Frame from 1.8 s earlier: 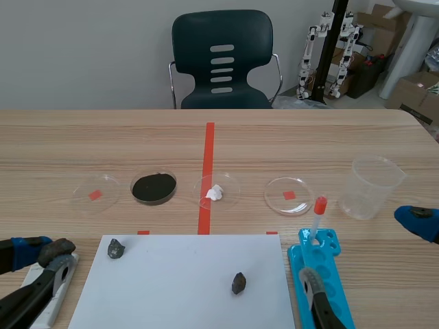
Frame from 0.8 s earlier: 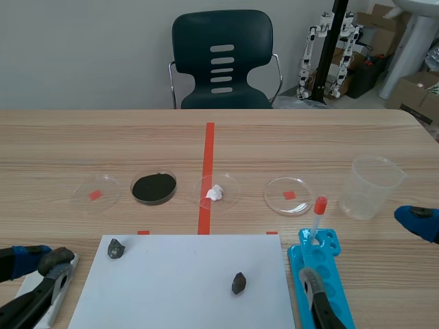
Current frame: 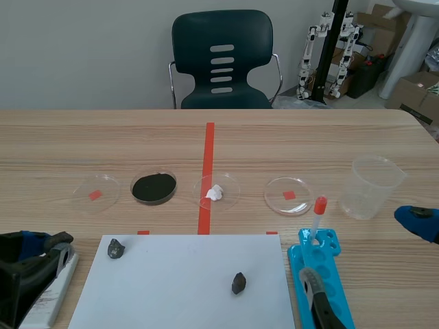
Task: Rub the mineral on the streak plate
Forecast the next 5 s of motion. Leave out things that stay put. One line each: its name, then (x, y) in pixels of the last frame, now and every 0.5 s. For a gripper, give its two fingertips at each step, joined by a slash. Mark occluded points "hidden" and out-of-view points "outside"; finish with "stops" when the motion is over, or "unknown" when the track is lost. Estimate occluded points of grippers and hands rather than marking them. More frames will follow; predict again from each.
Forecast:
dark brown mineral rock: (58, 243) (43, 230) hidden hidden hidden hidden hidden hidden hidden hidden hidden
robot's left gripper: (49, 247)/(58, 252) (32, 235)/(42, 237) (8, 277)/(18, 277) (12, 266)/(21, 265) (31, 264)/(40, 264) (37, 268)/(46, 267) (61, 263)/(69, 262) (25, 266)/(34, 265) (47, 265)/(56, 264) (31, 268)/(40, 268) (38, 269)/(47, 268)

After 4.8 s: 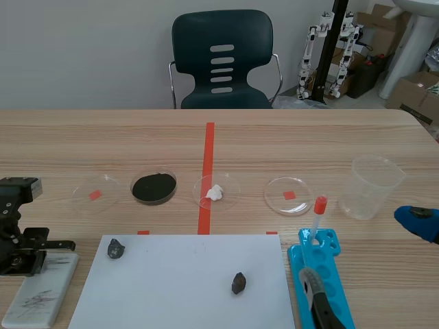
dark brown mineral rock: hidden hidden hidden hidden hidden hidden hidden hidden hidden (90, 198) (86, 209)
robot's left gripper: (27, 269)/(37, 268) (52, 266)/(60, 266) (42, 268)/(50, 267) (34, 267)/(43, 267) (52, 267)/(60, 266) (42, 268)/(51, 268) (34, 267)/(43, 267) (44, 268)/(53, 268) (64, 264)/(72, 264) (92, 204)/(100, 205) (60, 216)/(69, 219)

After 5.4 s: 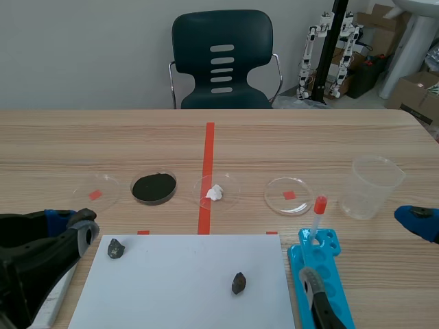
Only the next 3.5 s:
dark brown mineral rock: (82, 220) (85, 237) (86, 243) stops
robot's left gripper: (78, 224)/(86, 229) (83, 246)/(90, 253) stops

